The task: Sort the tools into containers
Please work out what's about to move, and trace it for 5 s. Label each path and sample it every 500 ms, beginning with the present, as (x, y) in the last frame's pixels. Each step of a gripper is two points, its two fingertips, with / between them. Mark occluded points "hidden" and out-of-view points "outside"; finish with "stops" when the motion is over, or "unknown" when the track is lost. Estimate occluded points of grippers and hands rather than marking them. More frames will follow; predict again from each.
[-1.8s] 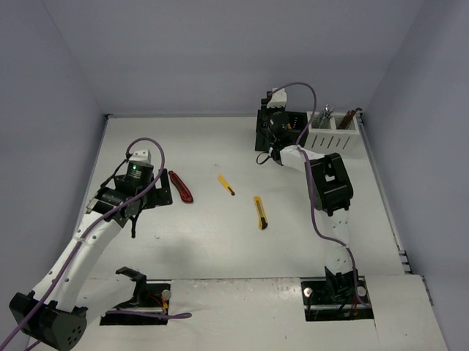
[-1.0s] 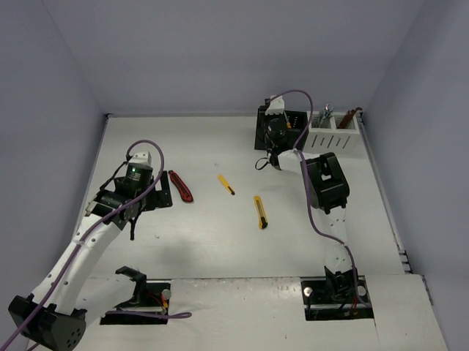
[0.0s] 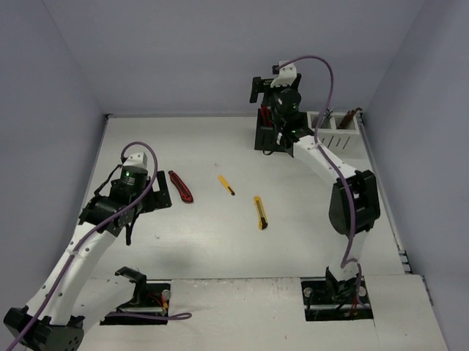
red and black utility knife: (181, 186) (181, 186) (181, 186) (181, 186) (181, 186) (181, 186) (184, 186) (200, 154) (211, 153) (219, 158) (223, 158)
robot's left gripper: (140, 202)/(167, 197) (135, 201)/(162, 195) (128, 204)/(156, 198) (137, 203)/(164, 195) (168, 194)/(191, 186) (179, 198)/(193, 193) (183, 196)/(191, 195) (194, 170)/(201, 173) (202, 169)/(209, 174) (208, 172)/(214, 177) (208, 171)/(215, 177)
robot's right gripper: (254, 84)/(278, 82) (206, 132)/(226, 125) (186, 195)/(202, 186) (197, 189)/(214, 181) (255, 160)/(277, 159) (269, 171)/(292, 171) (258, 169)/(279, 168) (232, 147)/(248, 145) (214, 149)/(228, 147) (214, 148)/(222, 146) (218, 148)/(220, 148)

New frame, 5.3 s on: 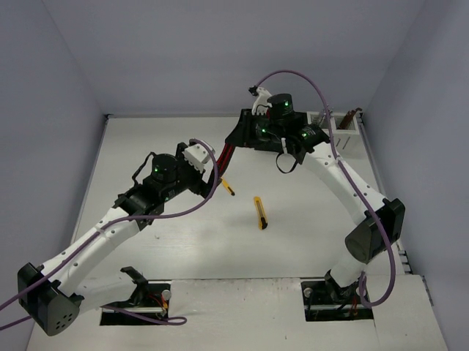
red and black utility knife: (225, 157) (260, 123) (279, 107) (276, 112) stops
robot's left gripper: (200, 162)/(219, 178) (181, 172)/(204, 179) (172, 179)/(196, 185) (173, 179)/(196, 186) (171, 179)/(194, 185) (170, 179)/(194, 185) (170, 179)/(193, 185) (169, 174)/(193, 179) (167, 175)/(192, 180) stops
robot's right gripper: (228, 140)/(230, 140) (285, 88)/(287, 88) (279, 101)/(281, 101) (277, 99)/(279, 99) (275, 103)/(277, 103) (275, 103)/(278, 103) (268, 110)/(288, 109) (279, 81)/(304, 80) (253, 187)/(272, 183) (252, 208)/(266, 206) (259, 205)/(262, 204)

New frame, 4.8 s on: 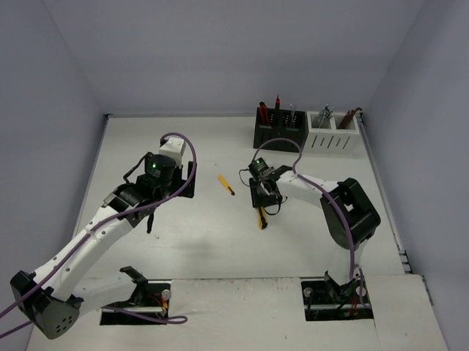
large yellow box cutter: (260, 213) (262, 181) (267, 121) hidden hidden hidden (269, 123) stops
small yellow box cutter: (226, 185) (226, 185) (226, 185) (226, 185) (226, 185) (226, 185) (226, 185) (226, 185) (225, 182) (219, 165) hidden
robot's left gripper: (166, 177)/(190, 181) (165, 177)/(190, 181) (164, 177)/(189, 181) (163, 177)/(188, 181) (162, 179)/(187, 183) (162, 179)/(187, 182) (161, 178)/(186, 182) (159, 181)/(184, 184) (156, 186)/(181, 189) (155, 185)/(180, 189) (150, 184)/(176, 187)
robot's right gripper: (258, 207)/(264, 207) (256, 188)/(259, 187) (272, 102)/(276, 101) (266, 106)/(269, 105) (265, 107)/(269, 107) (254, 109)/(269, 105) (223, 162)/(237, 156) (220, 192)/(231, 187) (220, 184)/(223, 183) (221, 147)/(222, 146) (273, 88)/(275, 88)

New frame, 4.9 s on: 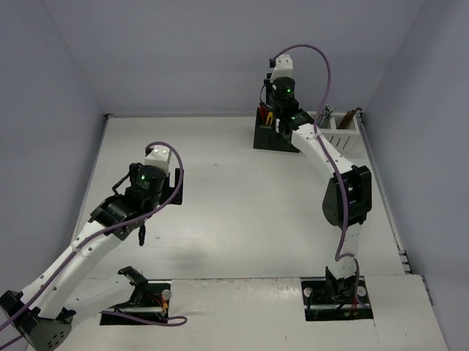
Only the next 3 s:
robot's left gripper: (151, 184)/(176, 187) (149, 184)/(175, 186) (148, 182)/(174, 185) (138, 163)/(166, 164) (125, 153)/(155, 154) (127, 154)/(157, 155) (132, 152)/(161, 153)
robot's right gripper: (271, 88)/(273, 88) (265, 104)/(266, 104) (261, 112)/(271, 111) (291, 83)/(322, 85) (356, 141)/(392, 150) (366, 156)/(402, 168) (353, 153)/(388, 162)

